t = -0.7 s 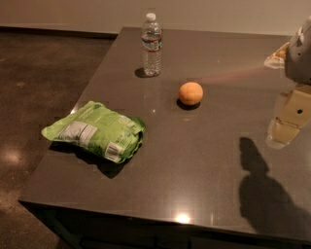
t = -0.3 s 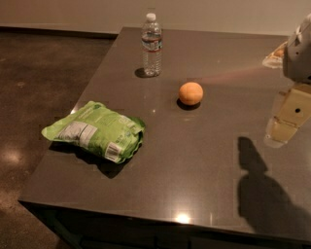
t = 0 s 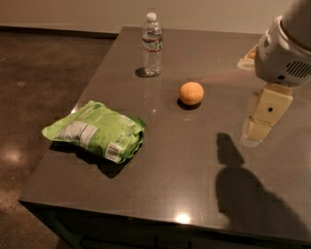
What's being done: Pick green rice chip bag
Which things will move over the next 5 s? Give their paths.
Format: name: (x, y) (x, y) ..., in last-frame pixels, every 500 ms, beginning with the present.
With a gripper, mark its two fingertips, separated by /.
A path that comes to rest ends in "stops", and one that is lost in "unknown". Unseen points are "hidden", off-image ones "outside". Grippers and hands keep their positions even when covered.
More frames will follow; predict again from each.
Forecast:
green rice chip bag: (96, 132) (96, 132) (96, 132) (96, 132) (96, 132) (96, 132) (96, 131) (99, 128) (105, 120) (119, 110) (129, 95)
robot gripper: (249, 143)/(240, 66) (198, 155)/(194, 81) (158, 161)/(159, 91) (123, 164)/(130, 99) (88, 167)/(102, 106) (87, 165)/(101, 110) (94, 160)/(105, 116) (105, 152)/(113, 122) (121, 140)/(124, 125) (136, 122)/(139, 113) (149, 106)/(152, 99)

